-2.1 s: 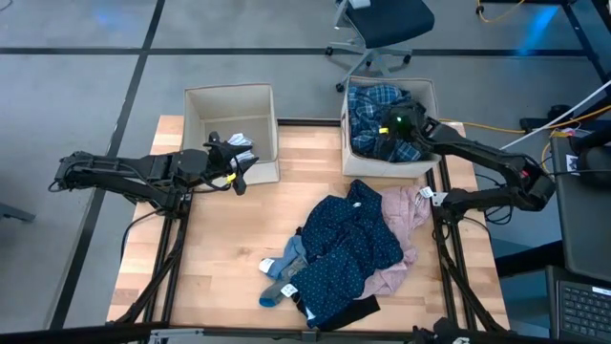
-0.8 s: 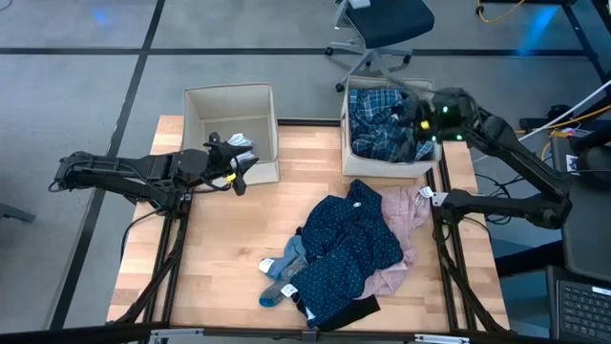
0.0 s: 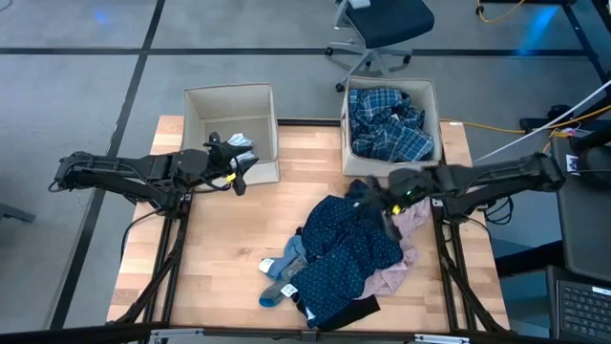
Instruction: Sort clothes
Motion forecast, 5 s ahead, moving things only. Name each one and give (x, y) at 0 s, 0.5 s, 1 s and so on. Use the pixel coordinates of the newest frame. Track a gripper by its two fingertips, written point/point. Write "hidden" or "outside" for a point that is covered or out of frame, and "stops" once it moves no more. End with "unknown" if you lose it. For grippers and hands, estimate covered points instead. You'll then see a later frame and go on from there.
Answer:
navy dotted shirt: (345, 249) (345, 249) (345, 245) (345, 240) (348, 227) (359, 194) (373, 151) (390, 117) (404, 95) (391, 95) (383, 107)
robot's right gripper: (358, 229)/(353, 214) (344, 242)/(339, 227) (341, 234)/(339, 226) (339, 218)/(339, 217) (349, 182)/(349, 182) (376, 124)/(376, 124) (401, 68)/(402, 68) outside outside outside (399, 77)/(399, 76)

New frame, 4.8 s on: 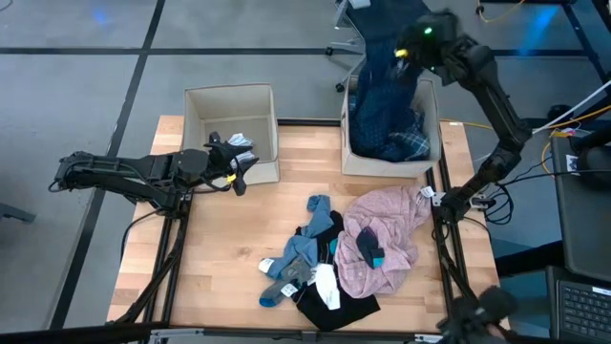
navy dotted shirt: (384, 99) (381, 118) stops
light blue sock: (318, 216) (318, 216) (318, 216) (318, 216) (318, 216) (318, 216) (318, 216) (318, 216) (317, 216) (314, 210) (322, 184)
robot's right gripper: (405, 48)/(405, 48) (385, 106)/(386, 106) (374, 133)/(375, 133) (372, 137)/(376, 132) (383, 119)/(391, 111) (376, 130)/(382, 119) (338, 196)/(335, 181) (322, 216)/(319, 203) (319, 216)/(317, 205) (320, 207)/(319, 205) (324, 185)/(324, 184)

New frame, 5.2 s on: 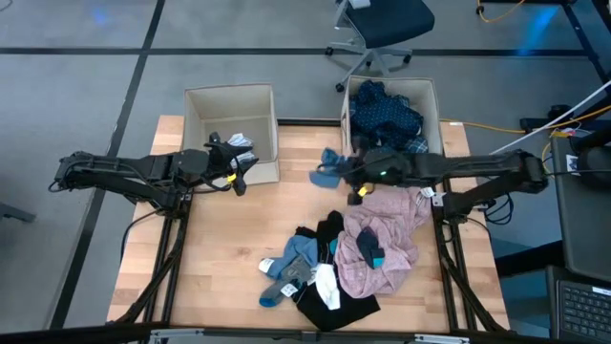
light blue sock: (327, 169) (355, 114) (380, 99) (380, 103) (381, 107) stops
light blue sock with white tag: (290, 256) (290, 256) (290, 256) (290, 256) (290, 256) (290, 256) (290, 256) (290, 256) (290, 256) (296, 245) (339, 190)
robot's right gripper: (332, 167)/(332, 166) (363, 111)/(364, 110) (391, 95)/(392, 94) (386, 104)/(387, 103) (387, 104)/(399, 94) (346, 165)/(348, 149) (333, 219)/(329, 201) (315, 253)/(310, 238) (312, 255)/(309, 246) (315, 237)/(314, 236) (347, 174)/(347, 173)

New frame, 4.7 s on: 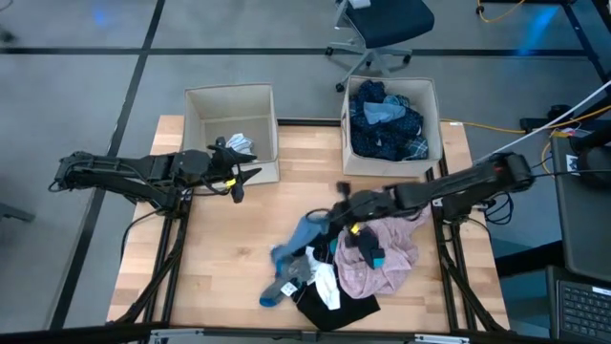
light blue sock with white tag: (300, 238) (366, 159) (371, 146) (376, 134) (380, 125) (381, 127) stops
gray sock with white tag: (293, 273) (293, 273) (293, 273) (293, 273) (293, 273) (293, 273) (293, 273) (293, 273) (294, 273) (294, 273) (298, 252)
robot's left gripper: (257, 158)/(261, 168) (257, 158)/(261, 168) (257, 158)/(261, 168) (257, 158)/(261, 168) (257, 158)/(261, 168) (264, 160)/(266, 172) (283, 215)/(281, 228) (283, 248)/(282, 260) (284, 263)/(282, 274) (285, 267)/(285, 270) (290, 238)/(290, 238)
robot's right gripper: (323, 218)/(323, 217) (370, 144)/(370, 143) (410, 90)/(411, 89) (391, 110)/(392, 110) (378, 130)/(386, 121) (374, 137)/(384, 121) (356, 203)/(358, 184) (339, 237)/(338, 217) (334, 236)/(334, 217) (331, 235)/(332, 216) (322, 242)/(322, 223)

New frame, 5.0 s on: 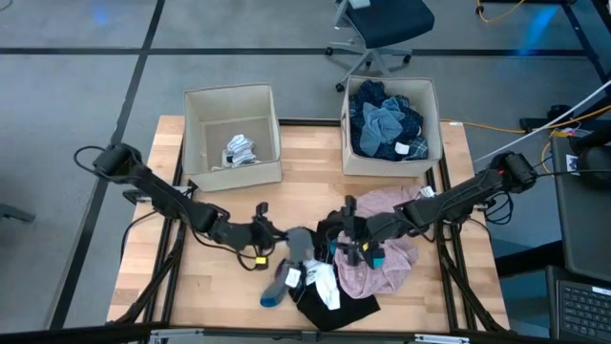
gray sock with white tag: (298, 252) (300, 244) (307, 222) (315, 199) (354, 139) (367, 134) (380, 130) stops
robot's left gripper: (290, 238)/(290, 238) (293, 231)/(293, 232) (293, 234)/(293, 235) (284, 230)/(284, 239) (277, 231)/(277, 240) (267, 221)/(267, 230) stops
robot's right gripper: (322, 242)/(322, 223) (298, 242)/(298, 223) (295, 235)/(295, 234) (312, 206)/(313, 204) (376, 114)/(377, 113) (390, 107)/(393, 104) (376, 141)/(387, 130) (325, 219)/(326, 200) (299, 255)/(296, 238) (290, 279)/(285, 263) (288, 271)/(288, 270)

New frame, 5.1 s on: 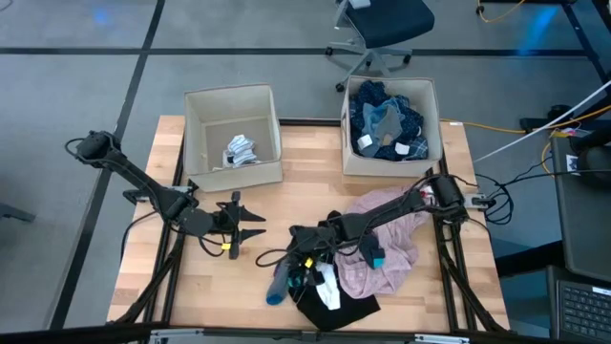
gray sock with blue toe: (281, 282) (302, 232) (355, 140) (368, 118) (369, 139) (374, 140) stops
dark sock with purple and teal patches: (289, 272) (289, 272) (289, 272) (289, 272) (289, 272) (289, 272) (289, 272) (289, 272) (289, 272) (289, 271) (302, 238)
robot's right gripper: (288, 267)/(288, 265) (307, 223)/(307, 221) (365, 135)/(367, 134) (388, 104)/(389, 103) (384, 116)/(394, 108) (360, 151)/(369, 136) (319, 223)/(319, 203) (301, 271)/(296, 252) (302, 279)/(297, 264) (300, 268)/(299, 267) (307, 238)/(307, 237)

